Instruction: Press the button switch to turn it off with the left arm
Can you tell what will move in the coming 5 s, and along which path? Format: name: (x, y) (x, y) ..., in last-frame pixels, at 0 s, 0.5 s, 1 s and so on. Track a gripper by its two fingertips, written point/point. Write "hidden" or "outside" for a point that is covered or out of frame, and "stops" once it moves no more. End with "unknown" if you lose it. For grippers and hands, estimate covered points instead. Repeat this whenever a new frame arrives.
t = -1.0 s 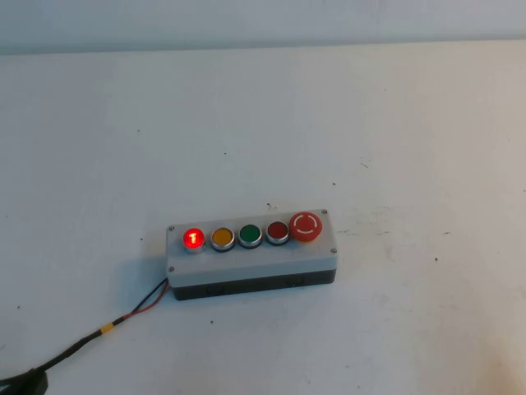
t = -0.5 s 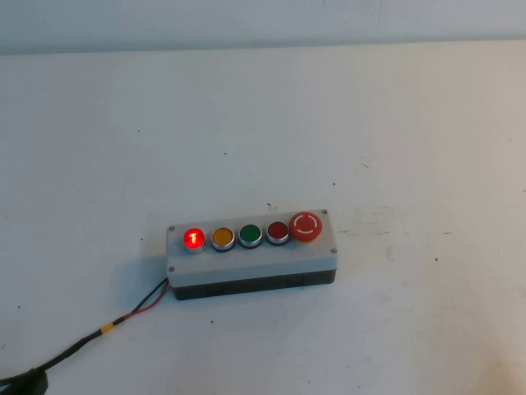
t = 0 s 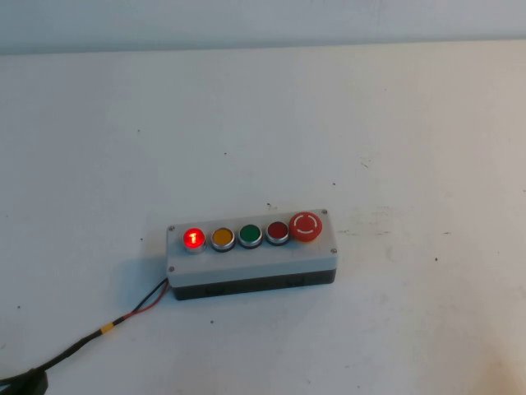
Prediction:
robot's left gripper: (38, 385)/(38, 385) (40, 361)/(40, 361) (51, 330)/(51, 330) (115, 260)/(115, 260) (183, 221)/(183, 221) (190, 234)/(190, 234) (191, 237)/(191, 237) (178, 203)/(178, 203) (88, 207)/(88, 207) (56, 245)/(56, 245) (17, 239)/(17, 239)

